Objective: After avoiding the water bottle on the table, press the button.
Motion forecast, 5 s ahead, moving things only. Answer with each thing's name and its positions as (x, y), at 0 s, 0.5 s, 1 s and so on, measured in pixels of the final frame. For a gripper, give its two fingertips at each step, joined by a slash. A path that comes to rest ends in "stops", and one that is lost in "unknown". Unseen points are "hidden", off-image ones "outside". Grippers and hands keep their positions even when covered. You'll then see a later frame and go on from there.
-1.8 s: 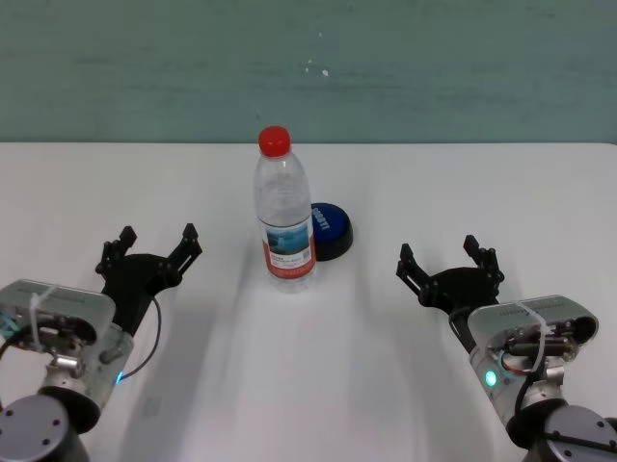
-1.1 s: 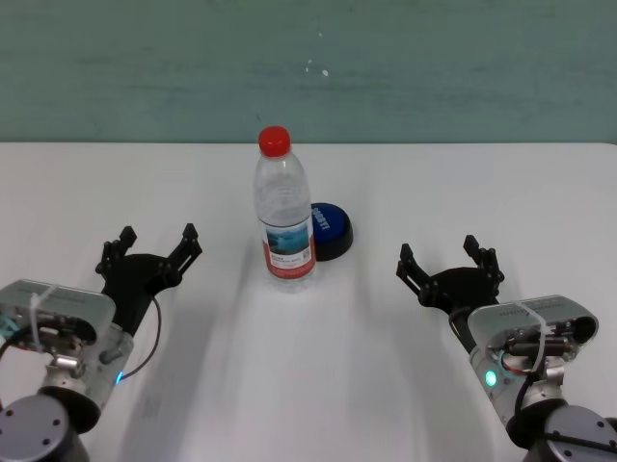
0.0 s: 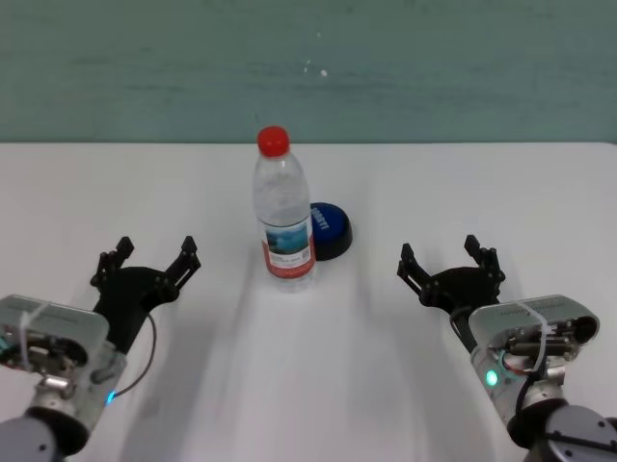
left gripper: (127, 241)/(188, 240) (119, 257)/(183, 259) (161, 267)/(225, 280) (196, 261)/(257, 285) (205, 258)/(264, 285) (181, 256)/(241, 283) (142, 254)/(201, 281) (112, 248)/(170, 276) (102, 231)/(157, 261) (109, 216)/(161, 245) (112, 217)/(163, 248)

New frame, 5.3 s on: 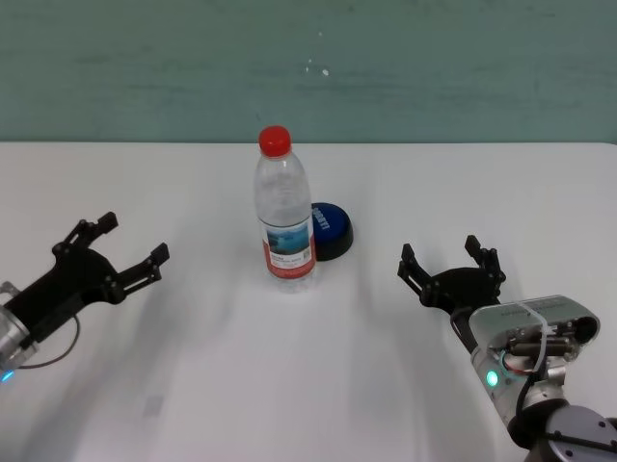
left gripper: (112, 217)/(163, 247) (119, 209)/(170, 239) (133, 195)/(183, 223) (153, 181)/(200, 208) (167, 173)/(214, 201) (178, 171)/(224, 198) (189, 168)/(233, 195) (173, 180)/(221, 209) (141, 203)/(195, 232) (135, 222)/(193, 251) (159, 232)/(219, 258)

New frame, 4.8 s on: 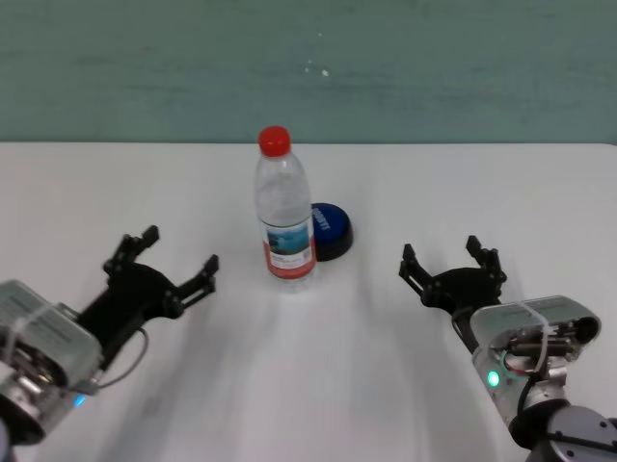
left gripper: (154, 230)/(213, 259) (166, 234)/(228, 257) (196, 257)/(257, 284) (199, 269)/(262, 297) (189, 271)/(252, 296) stops
right gripper: (409, 248)/(471, 240) (408, 247)/(470, 239) (407, 248)/(469, 240) (407, 248)/(470, 240) (407, 248)/(470, 240) (407, 248)/(470, 239) (407, 247)/(470, 239) (407, 247)/(470, 239) (405, 245)/(467, 235) (405, 242)/(462, 228) (415, 245)/(469, 223)

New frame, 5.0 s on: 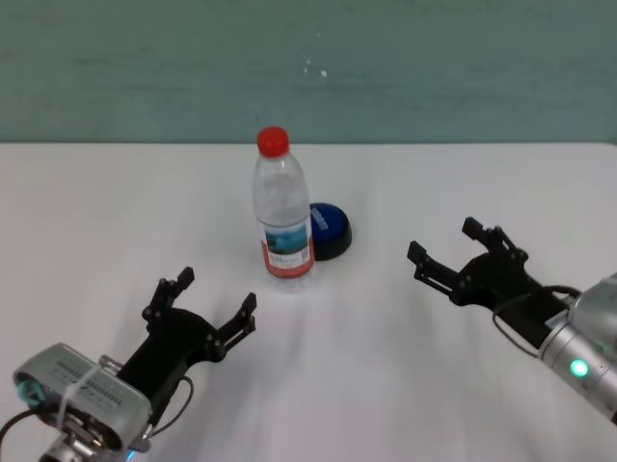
right gripper: (415, 245)/(469, 223) (409, 274)/(463, 239) (388, 296)/(441, 256) (398, 285)/(454, 248) (397, 291)/(452, 253) (396, 297)/(450, 259) (422, 291)/(477, 254) (440, 283)/(496, 249) (439, 276)/(494, 246) (439, 276)/(493, 246) (434, 258)/(488, 227)

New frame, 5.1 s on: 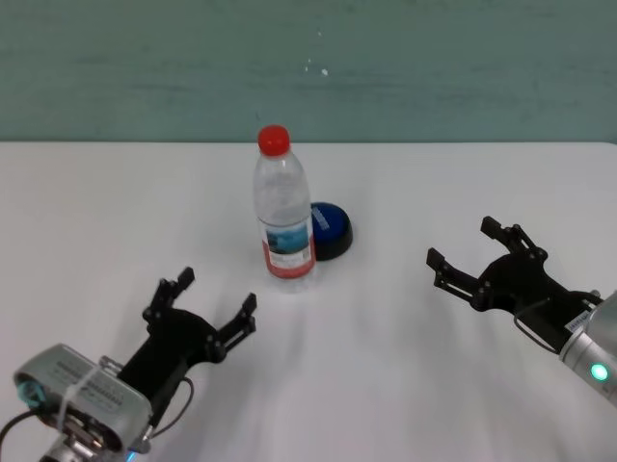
right gripper: (433, 253)/(487, 222) (418, 218)/(469, 189) (403, 202)/(452, 177) (386, 196)/(433, 172) (367, 196)/(412, 171) (354, 195)/(398, 170) (341, 198)/(384, 172) (337, 214)/(377, 185) (336, 211)/(377, 182) (336, 203)/(378, 175) (335, 195)/(379, 168)

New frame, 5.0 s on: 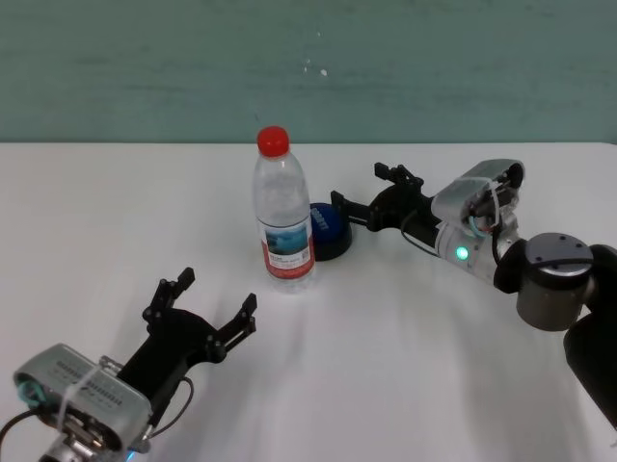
right gripper: (335, 195)/(379, 168) (347, 184)/(391, 157) (384, 175)/(432, 148) (421, 183)/(475, 152) (420, 209)/(473, 180) (418, 234)/(471, 208) (412, 259)/(465, 233) (393, 278)/(442, 250) (382, 289)/(430, 258) (380, 292)/(427, 261) (380, 295)/(426, 264)

